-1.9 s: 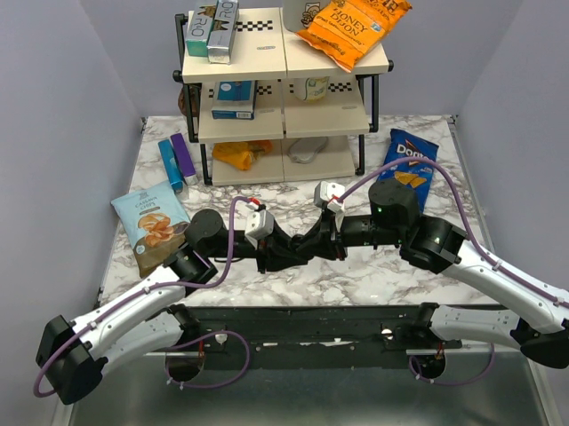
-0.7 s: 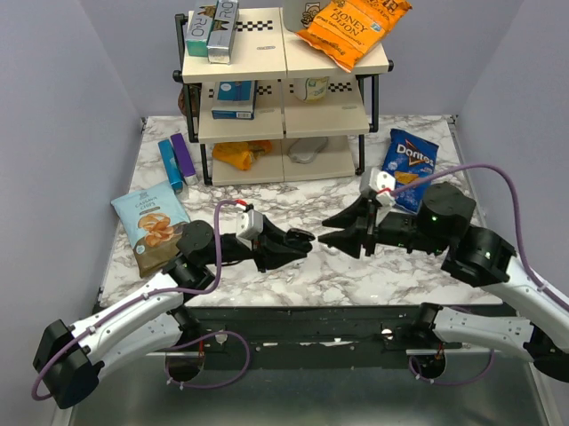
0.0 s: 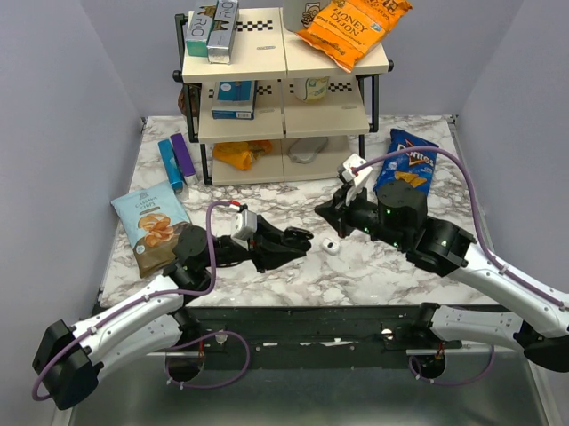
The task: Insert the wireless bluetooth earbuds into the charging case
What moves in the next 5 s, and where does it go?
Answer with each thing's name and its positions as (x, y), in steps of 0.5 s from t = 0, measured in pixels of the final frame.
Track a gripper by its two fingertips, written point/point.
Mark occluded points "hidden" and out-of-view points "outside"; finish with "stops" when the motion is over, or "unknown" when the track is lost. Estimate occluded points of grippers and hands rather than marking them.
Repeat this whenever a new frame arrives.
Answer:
black charging case: (298, 237) (298, 237) (297, 239) (298, 232) (286, 223) hidden hidden (271, 221) stops
robot's left gripper: (305, 243)/(306, 251) (305, 243)/(306, 252) (305, 242)/(306, 251) (305, 238)/(307, 246) (290, 223)/(295, 224) (280, 224)/(285, 223) (277, 223)/(288, 220) (255, 225)/(269, 221) (237, 219)/(262, 213) (251, 233)/(275, 223) (277, 228)/(305, 225)
robot's right gripper: (316, 208)/(316, 208) (306, 219)/(306, 219) (304, 225)/(304, 225) (309, 227)/(309, 227) (328, 226)/(329, 226) (326, 235)/(330, 232) (326, 236)/(332, 233) (326, 236)/(333, 233) (326, 237)/(342, 232) (334, 237)/(354, 233) (344, 232)/(364, 229)

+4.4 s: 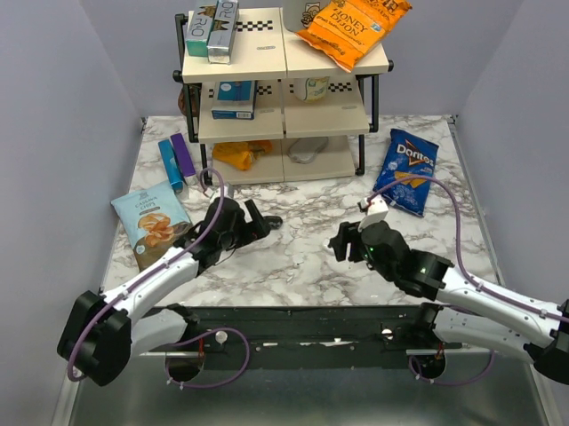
white charging case: (331, 246) hidden hidden hidden hidden hidden hidden (305, 232) (292, 234) stops
robot's left gripper: (247, 235)/(271, 225) (268, 226)/(295, 219) (319, 234)/(345, 244) (319, 240)/(342, 255) (319, 240)/(340, 255) (323, 241)/(337, 251) (314, 239)/(328, 248) (293, 235)/(306, 248) (290, 227)/(302, 244) stops
robot's right gripper: (332, 239)/(352, 234) (339, 234)/(359, 230) (351, 233)/(371, 230) (358, 230)/(378, 226) (358, 231)/(379, 227) (358, 232)/(379, 227) (367, 215)/(389, 213) (324, 225)/(344, 214) (298, 240)/(317, 221) (290, 238)/(308, 221) (293, 231)/(312, 217)

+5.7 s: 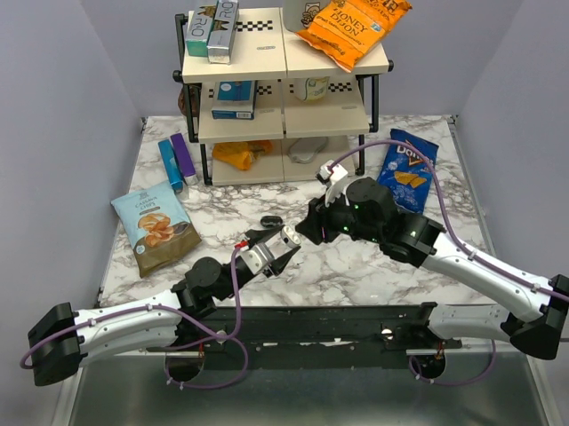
white charging case: (290, 236) (290, 236) (294, 233) (305, 231) (310, 236) (308, 243) (306, 244) (305, 244) (281, 236) (268, 237) (259, 235)
robot's left gripper: (288, 228)/(300, 245) (287, 227)/(299, 244) (287, 220)/(309, 246) (288, 224)/(307, 253) (315, 240)/(317, 264) (317, 244)/(317, 262) (317, 248)/(318, 257) (315, 248)/(316, 256) (285, 240)/(289, 248) (276, 239)/(280, 246) (264, 233)/(269, 239)
robot's right gripper: (296, 227)/(305, 220) (297, 225)/(298, 223) (300, 223)/(301, 222) (319, 213)/(320, 212) (313, 227)/(313, 226) (310, 232)/(311, 230) (308, 233)/(308, 231) (305, 241)/(311, 221) (316, 218)/(328, 206) (308, 266)/(314, 261) (295, 271)/(304, 267)

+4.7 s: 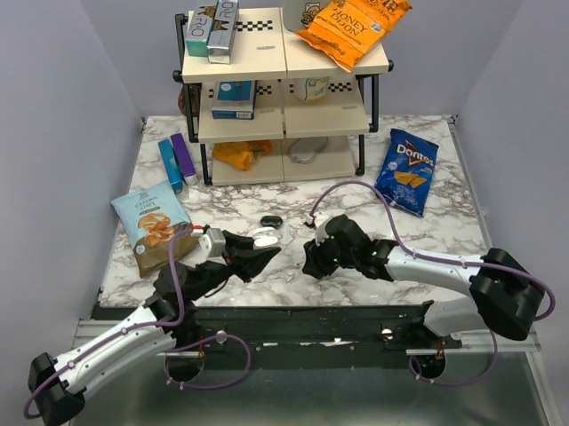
white charging case: (265, 237) (255, 234) (248, 231) (248, 231) (249, 232) (250, 233) (253, 233) (271, 220) (294, 205) (317, 189) hidden
robot's left gripper: (276, 240)/(280, 246) (259, 231)/(265, 236) (258, 231)/(264, 236) (259, 232)/(265, 237) (260, 233)/(265, 238) (261, 234)/(266, 239) (262, 234)/(268, 239) (279, 230)/(285, 235) (314, 193)/(319, 200) (332, 187)/(335, 196) (337, 190)/(340, 198)
robot's right gripper: (303, 270)/(310, 264) (288, 267)/(298, 264) (287, 272)/(299, 268) (286, 273)/(298, 269) (287, 276)/(295, 272) (291, 273)/(294, 272) (303, 267)/(306, 266) (333, 221)/(336, 219) (357, 177)/(361, 174) (351, 171)/(354, 168) (345, 177)/(349, 173)

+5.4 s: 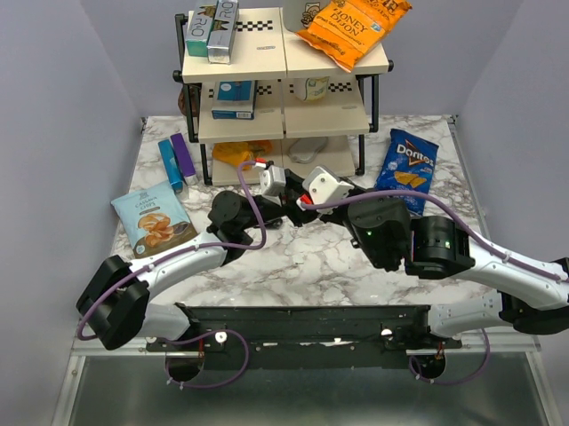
white charging case: hidden hidden hidden hidden hidden (314, 197) (273, 220) (264, 227) stops
white earbud: hidden hidden hidden hidden hidden (318, 201) (278, 223) (270, 231) stops
robot's left gripper: (338, 190)/(340, 198) (339, 190)/(341, 198) (338, 190)/(341, 199) (338, 190)/(341, 198) (338, 189)/(341, 198) (329, 200)/(331, 208) (282, 220)/(286, 230) (276, 227)/(280, 236) stops
robot's right gripper: (339, 182)/(342, 178) (336, 183)/(339, 180) (335, 185)/(337, 182) (330, 189)/(337, 180) (334, 181)/(354, 162) (363, 175)/(367, 173) (309, 247)/(320, 238) (294, 268)/(304, 255) (291, 266)/(298, 255) (294, 261)/(295, 259) (307, 243)/(308, 242)

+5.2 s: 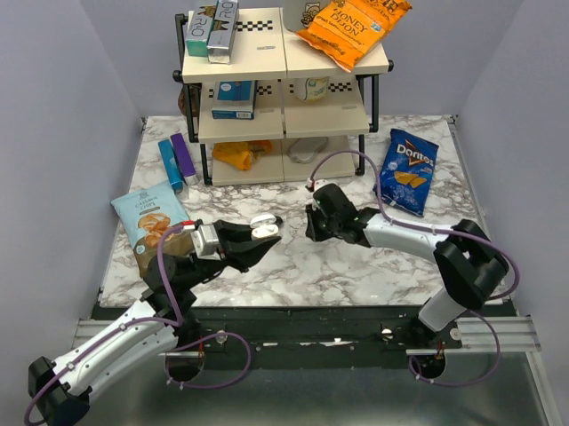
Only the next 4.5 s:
white charging case: (264, 226) (282, 202) (300, 178) (307, 176) (313, 176) (314, 174) stops
white earbud: (269, 230) (288, 205) (306, 180) hidden hidden hidden hidden hidden hidden hidden
robot's left gripper: (277, 227)/(281, 235) (283, 215)/(287, 222) (311, 176)/(316, 184) (324, 172)/(329, 180) (326, 173)/(331, 181) (327, 171)/(332, 179) stops
robot's right gripper: (307, 234)/(309, 233) (312, 193)/(313, 192) (330, 171)/(332, 170) (333, 165)/(334, 163) (321, 169)/(321, 168) (315, 169)/(316, 167) (313, 167)/(313, 166) (312, 165)/(313, 164) (311, 167)/(312, 166) (310, 172)/(314, 167)

